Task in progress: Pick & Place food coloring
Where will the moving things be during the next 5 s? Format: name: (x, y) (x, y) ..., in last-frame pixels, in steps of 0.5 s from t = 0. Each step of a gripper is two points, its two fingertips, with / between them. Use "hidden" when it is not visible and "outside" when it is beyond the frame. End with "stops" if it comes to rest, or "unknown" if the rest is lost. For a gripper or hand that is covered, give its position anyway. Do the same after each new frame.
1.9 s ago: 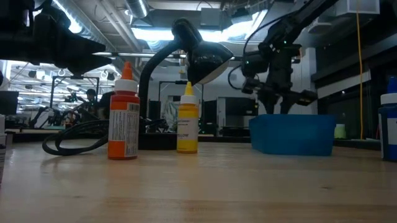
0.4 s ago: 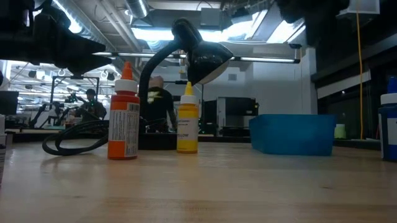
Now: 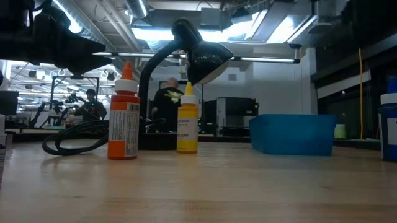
blue food coloring bottle: (393, 123) (393, 123) (393, 123) (393, 122) (391, 113) (370, 74) (310, 69) (270, 97) (270, 105) (271, 114) (271, 120)
robot's right gripper: (361, 23)/(359, 41) (382, 63)/(386, 69) (392, 103)/(396, 105) (396, 118)/outside outside (366, 58)/(371, 59) (302, 66)/(307, 67) (267, 91)/(272, 91) (266, 105)/(272, 105) stops

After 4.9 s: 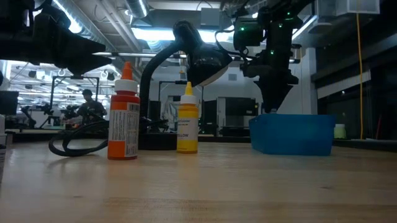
blue food coloring bottle: (271, 120) (272, 119) (274, 118) (277, 119) (279, 120) stops
robot's right gripper: (266, 108)/(272, 108) (271, 100)/(274, 101) (274, 101)/(275, 102) (282, 121)/(283, 120) (280, 115)/(283, 115) (291, 84)/(299, 88) (346, 51)/(351, 65) outside outside outside outside

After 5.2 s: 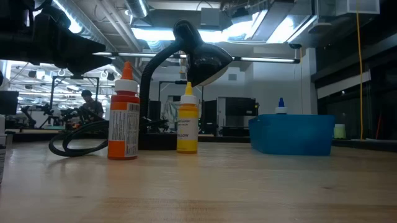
pink food coloring bottle: hidden hidden hidden (324, 31) (288, 57) (268, 80) (262, 100) (263, 115) (263, 121) stops
robot's right gripper: outside outside outside (315, 9)/(314, 15) (279, 41)/(280, 43) (261, 65)/(262, 66) (258, 85)/(258, 86) (262, 103)/(262, 104) (260, 105)/(261, 106) (261, 83)/(263, 84) (269, 52)/(271, 60)

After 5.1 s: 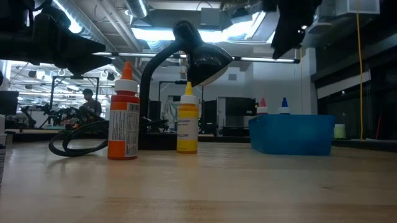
yellow food coloring bottle: (188, 121) (188, 121) (188, 121) (188, 121) (188, 121) (188, 121) (189, 120) (204, 103) (231, 77) (258, 68) (273, 76)
robot's right gripper: (271, 44)/(272, 55) (263, 19)/(258, 38) (211, 55)/(227, 69) (188, 85)/(210, 90) (186, 88)/(207, 92) (175, 100)/(195, 103) (180, 103)/(190, 104) (183, 81)/(191, 84) (223, 60)/(230, 63) (252, 42)/(258, 44) (262, 62)/(269, 64)

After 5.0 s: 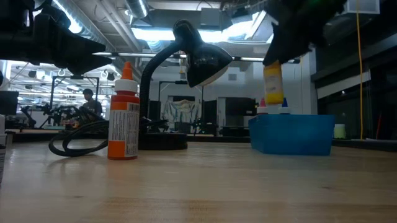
yellow food coloring bottle: (273, 76) (269, 111) (271, 118) (271, 123) stops
robot's left gripper: (112, 60)/(106, 48) (112, 60)/(106, 48) (112, 60)/(106, 48) (112, 60)/(106, 48) (112, 60)/(106, 48) (112, 59)/(106, 48) (112, 61)/(106, 45) (111, 59)/(105, 39) (101, 76)/(110, 70) (100, 63)/(113, 64) (94, 75)/(109, 77)
robot's right gripper: (262, 62)/(269, 64) (259, 95)/(265, 96) (262, 108)/(268, 108) (257, 104)/(266, 105) (249, 95)/(260, 97) (223, 50)/(233, 57) outside outside outside outside outside

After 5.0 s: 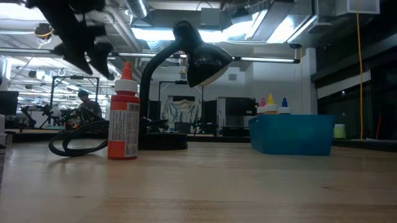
robot's left gripper: (94, 75)/(109, 77) (93, 105)/(107, 108) (95, 121)/(110, 123) (97, 128)/(112, 129) (101, 133)/(115, 135) (108, 137)/(123, 139) (109, 139)/(124, 141) (113, 139)/(124, 140) (114, 139)/(122, 140) (123, 135)/(126, 135) (144, 102)/(146, 101)

